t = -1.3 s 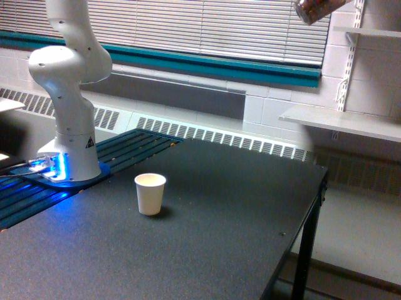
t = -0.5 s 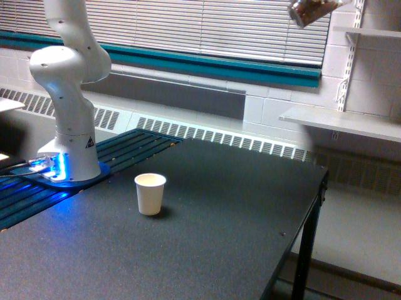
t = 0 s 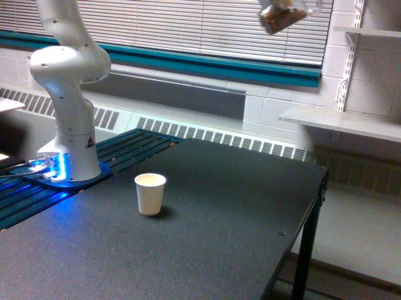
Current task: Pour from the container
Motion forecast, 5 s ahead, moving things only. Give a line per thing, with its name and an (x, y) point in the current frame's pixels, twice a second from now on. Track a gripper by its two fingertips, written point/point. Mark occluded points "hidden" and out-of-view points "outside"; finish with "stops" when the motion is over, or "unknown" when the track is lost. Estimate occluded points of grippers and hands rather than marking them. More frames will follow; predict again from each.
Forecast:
clear plastic cup: (288, 9) (257, 22) (226, 36) (195, 49) (181, 57) (167, 66) (158, 72) (151, 76) (145, 79) (141, 84) (138, 88)
brown almonds: (281, 19) (250, 32) (219, 45) (187, 58) (174, 66) (160, 74) (150, 80) (143, 83) (137, 87) (132, 90) (130, 94)
gripper: (290, 12)/(289, 14) (256, 24)/(256, 26) (222, 41)/(222, 42) (197, 53)/(197, 54) (181, 67)/(182, 68) (167, 72)/(168, 72) (158, 77)/(159, 78) (150, 81)/(151, 81) (144, 84)/(145, 84) (140, 88)/(142, 89) (136, 93)/(137, 93)

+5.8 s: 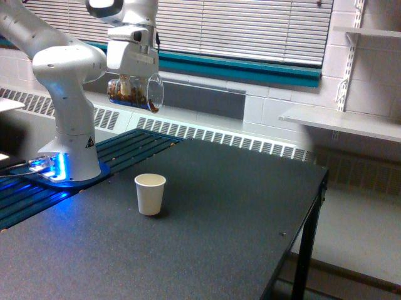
clear plastic cup: (137, 91) (131, 94) (129, 97) (129, 100) (130, 101) (128, 102) (125, 101) (121, 102) (119, 104) (117, 105) (116, 107)
brown almonds: (130, 97) (126, 100) (124, 103) (126, 108) (127, 110) (126, 111) (122, 111) (119, 112) (118, 114) (117, 118) (117, 121)
gripper: (135, 96)/(137, 96) (130, 97)/(132, 98) (127, 100)/(128, 100) (128, 104)/(129, 104) (129, 105)/(130, 106) (128, 105)/(129, 106) (123, 104)/(125, 104) (120, 104)/(122, 105) (118, 106)/(119, 106) (116, 108)/(117, 108) (114, 110)/(116, 110)

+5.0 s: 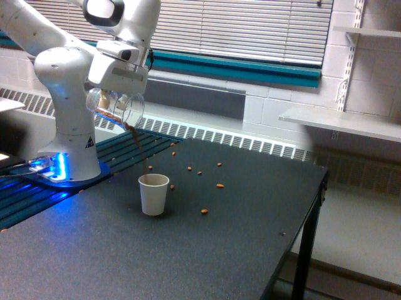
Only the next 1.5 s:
brown almonds: (117, 121) (129, 133) (137, 141) hidden

